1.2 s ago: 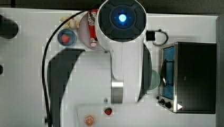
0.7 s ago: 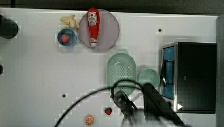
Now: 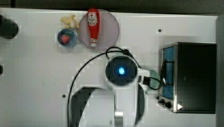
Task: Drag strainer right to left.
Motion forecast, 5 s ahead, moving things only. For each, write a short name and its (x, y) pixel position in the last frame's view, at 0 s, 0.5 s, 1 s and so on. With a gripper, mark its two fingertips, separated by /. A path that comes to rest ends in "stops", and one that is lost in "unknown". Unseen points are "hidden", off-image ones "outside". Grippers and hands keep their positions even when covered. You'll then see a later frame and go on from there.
green oval strainer: (121, 74) (121, 74) (121, 74) (120, 74) (112, 74) (97, 74) (83, 75) (71, 77) (64, 78) (54, 78) hidden
gripper: (126, 87)/(115, 71) (118, 88)/(114, 73) (114, 84)/(111, 70) (111, 86)/(110, 72) (102, 85)/(101, 71) (85, 87)/(84, 73) (73, 85)/(72, 71) (61, 87)/(61, 73) (54, 86)/(55, 72) (46, 87)/(47, 73) (36, 88)/(37, 73)

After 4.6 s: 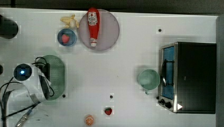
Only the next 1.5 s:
gripper: (41, 86)/(41, 72) (35, 88)/(35, 74) (44, 84)/(38, 69) (89, 56)/(75, 37)

